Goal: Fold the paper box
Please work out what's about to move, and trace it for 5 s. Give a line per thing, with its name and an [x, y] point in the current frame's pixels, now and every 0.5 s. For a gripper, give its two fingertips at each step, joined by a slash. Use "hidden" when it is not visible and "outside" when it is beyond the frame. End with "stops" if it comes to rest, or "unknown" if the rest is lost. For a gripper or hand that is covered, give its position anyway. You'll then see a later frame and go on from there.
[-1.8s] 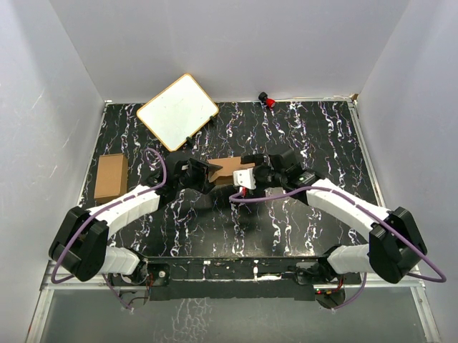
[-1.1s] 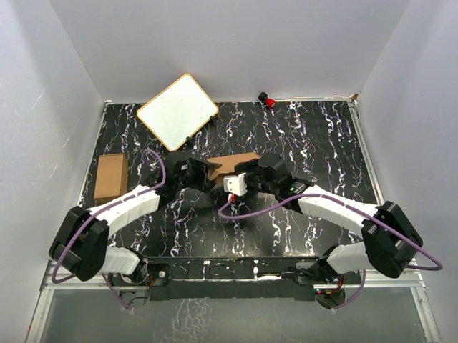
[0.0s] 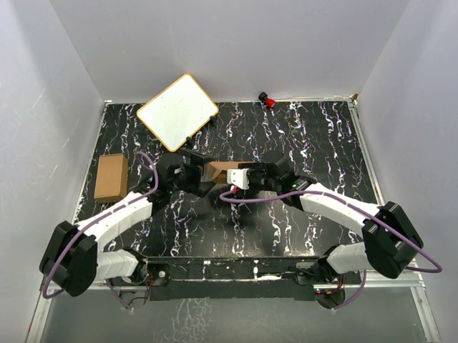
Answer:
brown cardboard box: [230, 172] [241, 154] [249, 172] [249, 182] [252, 185] [253, 185] [253, 186] [242, 190] [241, 190] stops
robot's left gripper: [215, 181]/[217, 157] [197, 173]/[203, 154] [198, 183]/[211, 176] [204, 194]/[219, 183] [209, 190]/[225, 179] [206, 189]/[222, 180] [217, 189]/[232, 182] [215, 192]/[232, 187] [207, 186]/[224, 183] [217, 188]/[234, 185] [215, 187]/[232, 187]
robot's right gripper: [239, 183]/[240, 170] [250, 166]/[254, 155] [253, 167]/[257, 167] [250, 175]/[253, 180] [250, 179]/[261, 186] [275, 168]/[287, 168] [267, 186]/[268, 185] [252, 195]/[252, 194] [257, 184]/[257, 183] [250, 203]/[250, 202] [249, 202]/[250, 201]

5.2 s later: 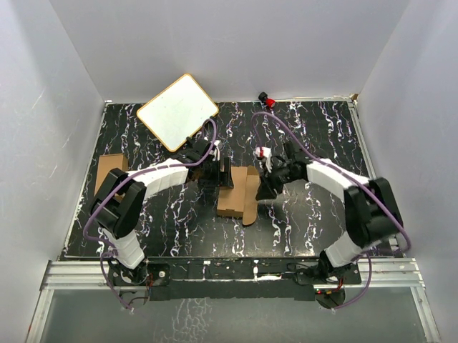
brown cardboard box: [238, 192] [238, 192] [238, 192] [238, 192] [238, 192] [238, 192] [237, 192] [236, 192] [233, 191] [230, 188] [228, 187]
robot's left gripper: [215, 187]/[232, 187] [215, 187]/[232, 187] [215, 187]/[232, 187] [215, 188]/[232, 187] [215, 189]/[232, 187] [215, 189]/[231, 187] [215, 189]/[231, 187] [216, 189]/[231, 187] [216, 188]/[231, 186] [212, 189]/[230, 186] [206, 192]/[224, 188]
robot's right gripper: [255, 199]/[257, 193] [257, 232]/[252, 218] [249, 229]/[245, 219] [248, 224]/[248, 221] [249, 218]/[249, 217] [249, 216]/[249, 215] [248, 216]/[248, 215] [244, 217]/[244, 216] [240, 216]/[240, 215] [239, 212]/[239, 212] [238, 211]/[238, 210]

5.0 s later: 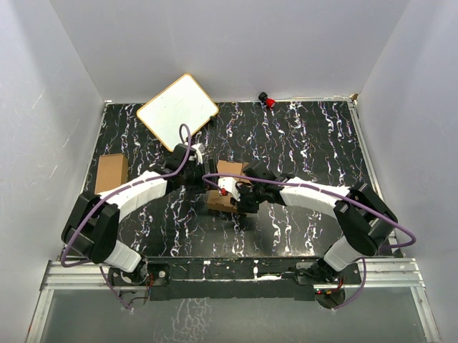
brown cardboard box: [228, 187] [229, 187] [230, 186] [230, 186] [231, 186] [231, 186] [234, 186] [238, 183] [238, 183] [238, 183] [241, 185]
robot's left gripper: [206, 192]/[224, 188] [208, 199]/[221, 196] [208, 201]/[219, 197] [211, 200]/[221, 197] [212, 200]/[222, 197] [213, 199]/[223, 197] [213, 200]/[224, 197] [211, 189]/[225, 189] [203, 196]/[212, 194] [211, 212]/[215, 211] [211, 200]/[216, 199]
robot's right gripper: [238, 211]/[238, 210] [239, 210]/[239, 209] [239, 210]/[240, 209] [239, 210]/[240, 209] [236, 209]/[236, 208] [237, 210]/[237, 208] [244, 198]/[245, 192] [263, 171]/[268, 166] [252, 157]/[256, 154] [246, 154]/[247, 153] [254, 167]/[255, 166]

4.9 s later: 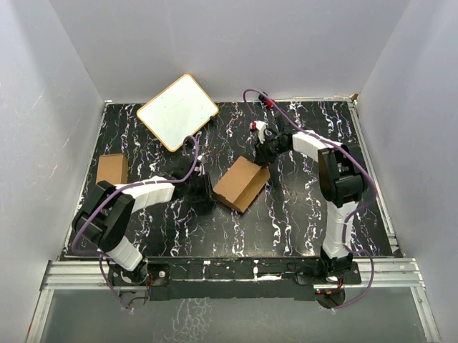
brown cardboard box: [241, 184] [238, 189] [235, 194] stops
robot's left gripper: [212, 201]/[216, 199] [211, 185]/[217, 185] [222, 170]/[228, 171] [202, 157]/[215, 159] [212, 193]/[221, 202] [236, 224]/[239, 238] [240, 219]/[243, 229] [241, 220]/[244, 229] [243, 218]/[247, 226] [245, 220]/[246, 224] [246, 220]/[246, 221]
robot's right gripper: [253, 166]/[254, 165] [266, 187]/[267, 186] [261, 213]/[261, 211] [266, 211]/[266, 206] [261, 209]/[255, 184] [264, 216]/[258, 193] [267, 208]/[263, 191] [263, 210]/[259, 197] [260, 211]/[256, 199] stops

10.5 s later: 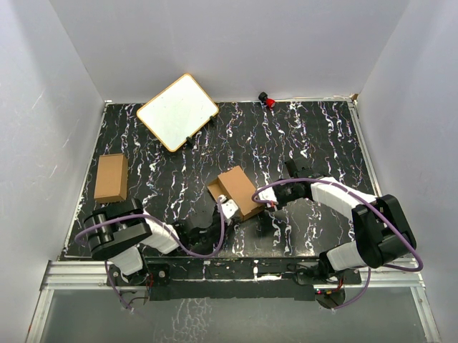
robot's left gripper: [241, 219]/[242, 220] [242, 217]/[243, 218] [239, 212]/[245, 218] [223, 193]/[242, 201] [214, 217]/[229, 207] [227, 220]/[239, 206] [235, 222]/[242, 211] [239, 217]/[243, 211] [233, 220]/[244, 210] [200, 200]/[215, 185] [200, 190]/[214, 176]

